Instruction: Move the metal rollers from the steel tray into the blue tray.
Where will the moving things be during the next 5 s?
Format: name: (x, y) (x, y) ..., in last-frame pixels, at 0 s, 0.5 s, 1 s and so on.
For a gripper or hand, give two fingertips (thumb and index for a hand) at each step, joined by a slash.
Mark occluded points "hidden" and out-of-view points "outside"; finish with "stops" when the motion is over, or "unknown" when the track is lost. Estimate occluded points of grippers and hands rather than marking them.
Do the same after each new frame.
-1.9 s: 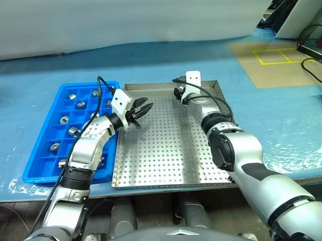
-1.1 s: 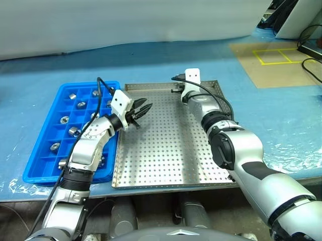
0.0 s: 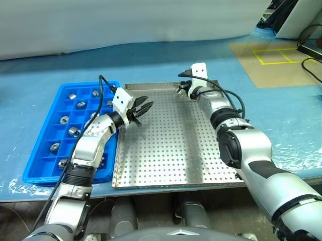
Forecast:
left gripper: (148, 97)/(153, 102) (147, 97)/(153, 102) (148, 97)/(153, 102) (148, 97)/(153, 102) (148, 98)/(154, 102) (149, 98)/(155, 103) (149, 98)/(155, 103) (149, 96)/(154, 101) (149, 99)/(154, 105) (149, 126)/(153, 134) (147, 136)/(151, 146)
right gripper: (180, 85)/(187, 83) (174, 87)/(187, 83) (176, 93)/(186, 87) (173, 92)/(183, 87) (176, 91)/(182, 88) (177, 92)/(181, 88) (178, 91)/(181, 89) (166, 89)/(169, 87) (208, 162)/(207, 159) (190, 146)/(190, 144) (181, 172)/(180, 170)

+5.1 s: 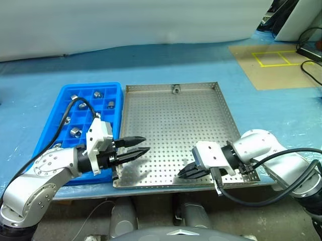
metal roller: (176, 89) (177, 90) (179, 90) (177, 90) (177, 92) (176, 94) (175, 95) (175, 97) (170, 106) (167, 125) (169, 123)
perforated steel tray: (179, 136) (180, 136) (182, 136) (180, 137) (181, 141) (181, 144) stops
left gripper: (146, 139)/(150, 148) (146, 139)/(150, 147) (148, 133)/(153, 140) (149, 126)/(154, 133) (148, 114)/(154, 120) (147, 100)/(153, 105) (146, 89)/(153, 93) (148, 91)/(153, 97) (148, 93)/(153, 99) (146, 95)/(153, 100) (142, 99)/(149, 104)
right gripper: (179, 177)/(178, 175) (171, 184)/(170, 182) (164, 161)/(163, 159) (169, 183)/(169, 180) (173, 158)/(174, 155) (171, 125)/(174, 121) (171, 100)/(176, 93) (175, 105)/(188, 91) (179, 111)/(191, 97) (173, 126)/(183, 110) (161, 131)/(169, 113)
human hand: outside outside outside outside outside outside (139, 93)/(148, 89) (167, 98)/(177, 92) (166, 109)/(176, 102) (133, 122)/(144, 118) (31, 109)/(39, 111)

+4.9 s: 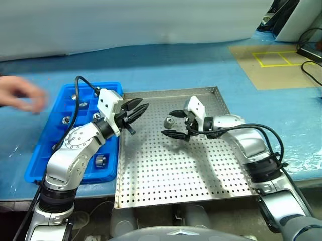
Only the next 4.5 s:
metal roller: (169, 123) (168, 123) (167, 123) (168, 120) (142, 122) (116, 124) (111, 126) (109, 133) (107, 134) hidden
perforated steel tray: (181, 146) (182, 146) (182, 146) (181, 146) (190, 147) (198, 149) (201, 149) (201, 149) (200, 149) (181, 147)
left gripper: (143, 99)/(149, 104) (140, 99)/(146, 104) (137, 98)/(144, 103) (137, 95)/(144, 100) (93, 100)/(102, 104) (49, 105)/(61, 107) (41, 103)/(53, 105) (46, 99)/(58, 101) (82, 91)/(91, 94) (140, 82)/(146, 86)
right gripper: (161, 132)/(169, 113) (160, 129)/(169, 113) (160, 128)/(169, 116) (160, 125)/(167, 116) (134, 128)/(140, 118) (109, 131)/(113, 120) (102, 130)/(108, 117) (101, 136)/(106, 119) (115, 117)/(123, 99) (171, 95)/(187, 87)

